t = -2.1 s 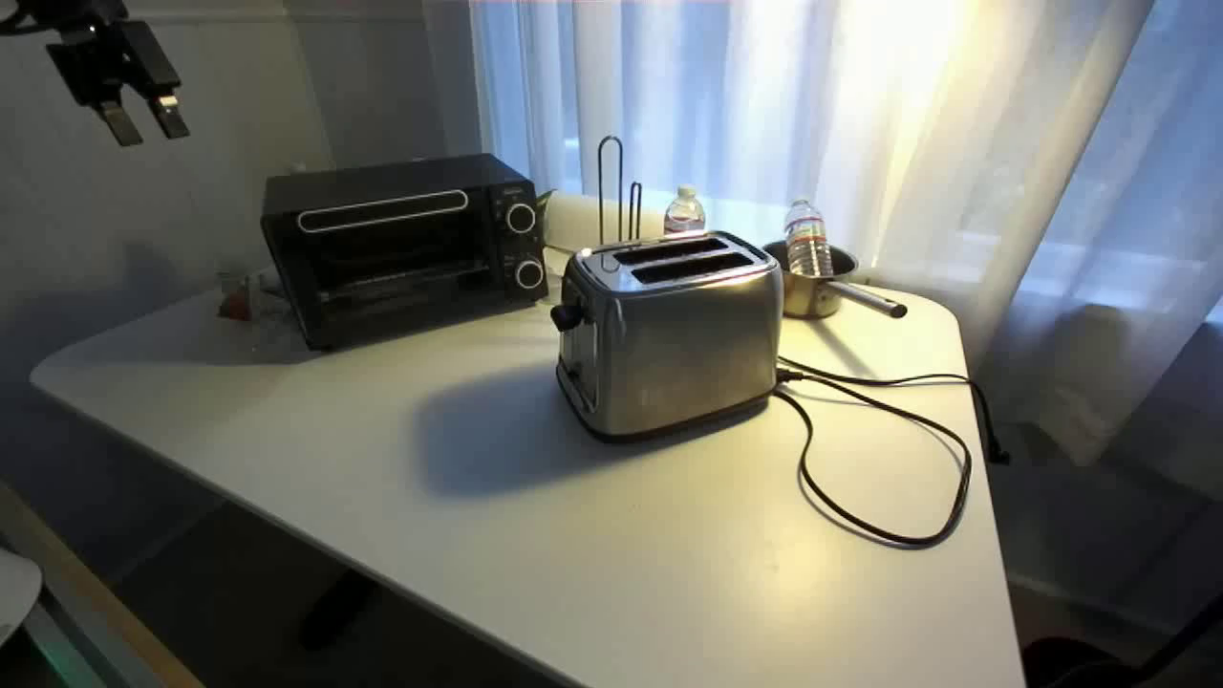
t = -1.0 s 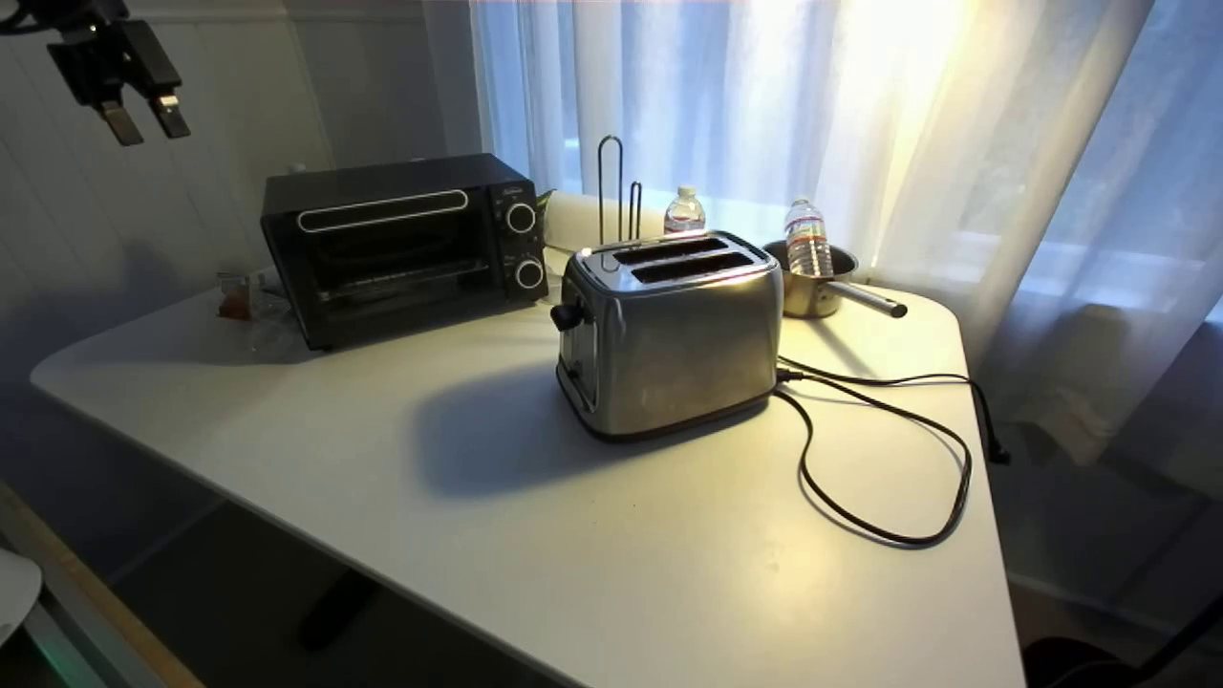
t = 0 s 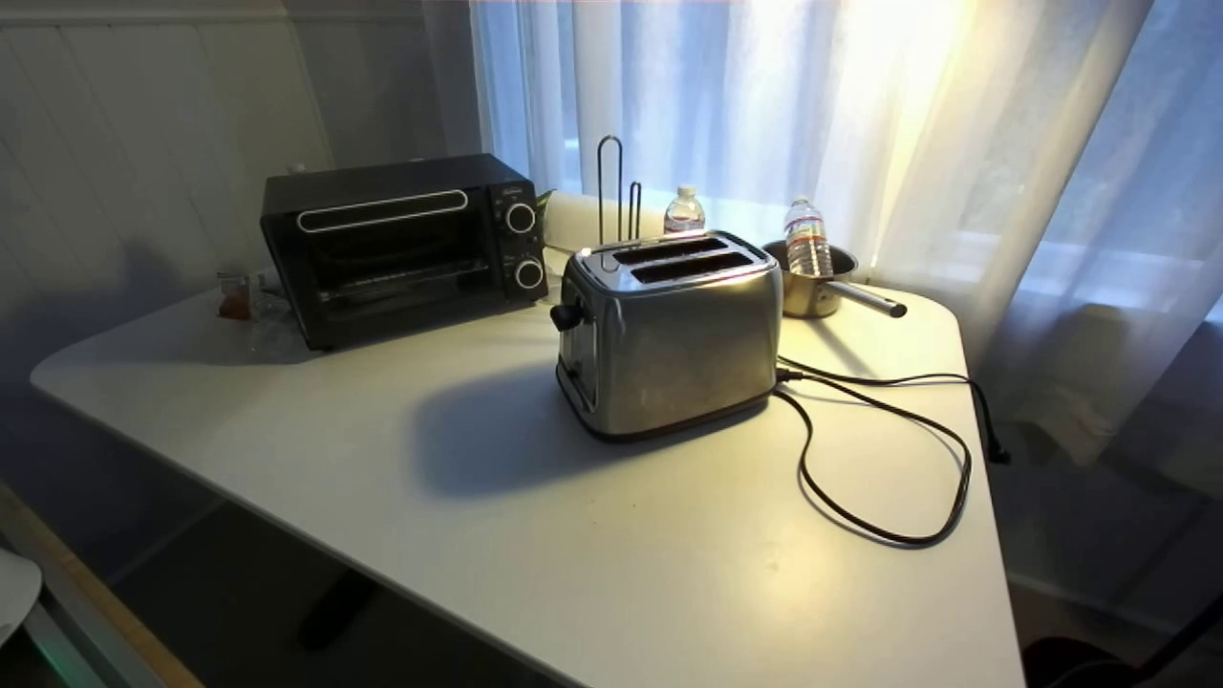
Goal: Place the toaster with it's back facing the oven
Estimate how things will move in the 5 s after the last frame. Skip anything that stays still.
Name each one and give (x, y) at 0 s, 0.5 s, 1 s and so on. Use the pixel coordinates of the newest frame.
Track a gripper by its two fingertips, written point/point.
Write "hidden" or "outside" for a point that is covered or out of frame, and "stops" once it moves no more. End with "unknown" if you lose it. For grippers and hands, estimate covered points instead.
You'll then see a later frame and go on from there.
gripper: outside outside (543, 114)/(511, 107) (604, 155)/(568, 143) (621, 171)/(587, 152) (683, 234)/(647, 204) (722, 278)/(685, 241) (726, 307)/(688, 268) (708, 317)/(675, 275) (701, 322)/(669, 279) (689, 323)/(669, 295)

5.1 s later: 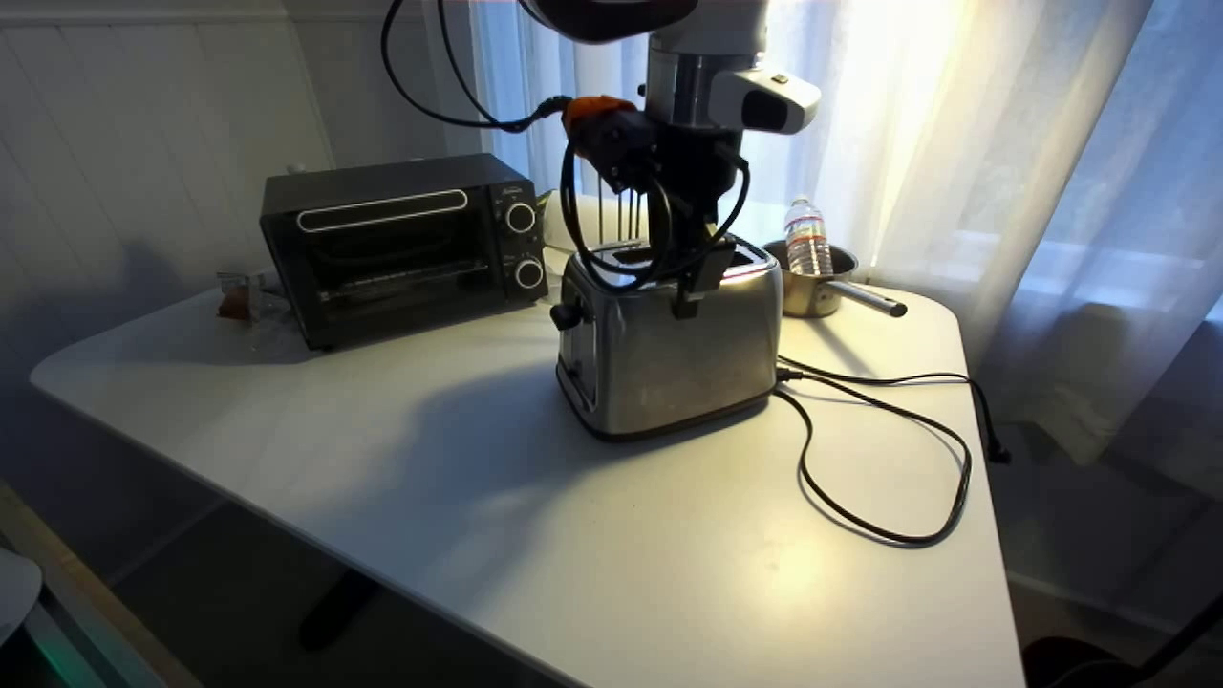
silver toaster: (669, 334) (667, 334) (617, 338) (567, 343) (558, 360) (559, 377) (545, 369) (521, 356) (500, 352) (480, 349) (459, 346)
gripper: (686, 318)/(669, 296) (685, 315)/(668, 296) (659, 305)/(637, 287) (613, 299)/(584, 283) (616, 318)/(584, 303) (614, 334)/(580, 319) (614, 328)/(575, 318) (599, 307)/(559, 302) (568, 289)/(529, 289) (541, 280)/(504, 283) (518, 275)/(484, 279)

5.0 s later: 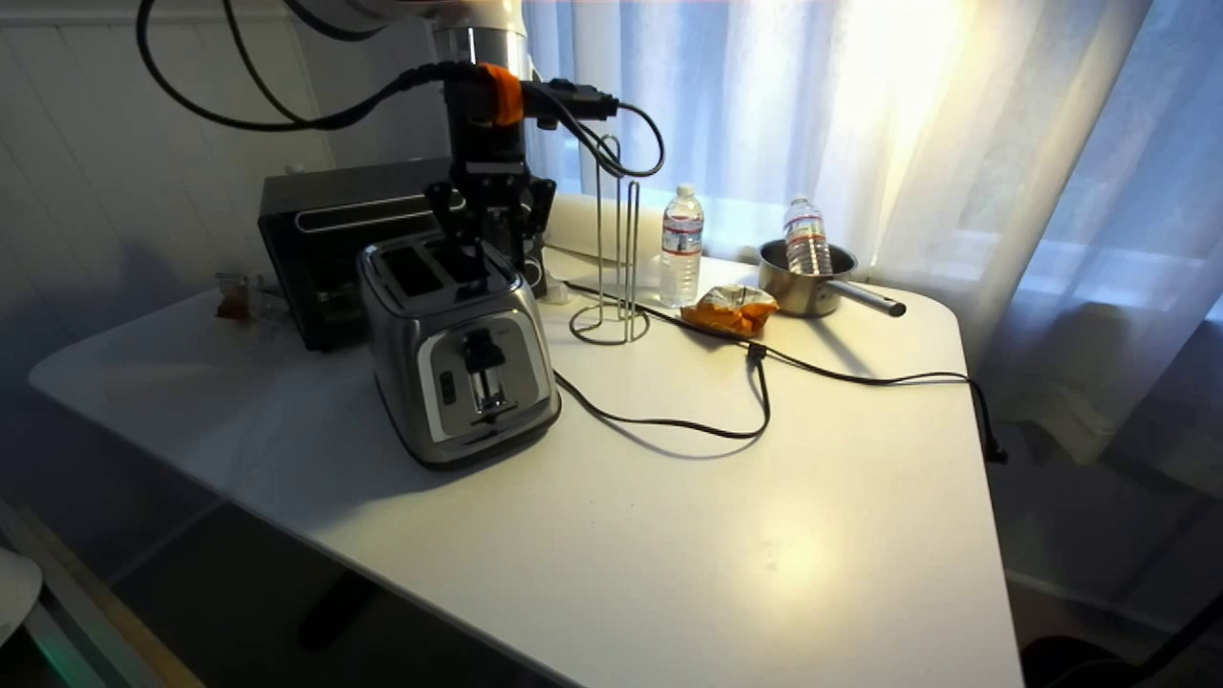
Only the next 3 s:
silver toaster: (459, 346) (435, 347) (412, 348) (419, 347) (433, 347) stops
gripper: (518, 275)/(484, 279) (497, 280)/(437, 285) (472, 289)/(393, 287) (461, 270)/(383, 266) (471, 239)/(395, 241) (483, 179)/(397, 181) (487, 45)/(384, 60)

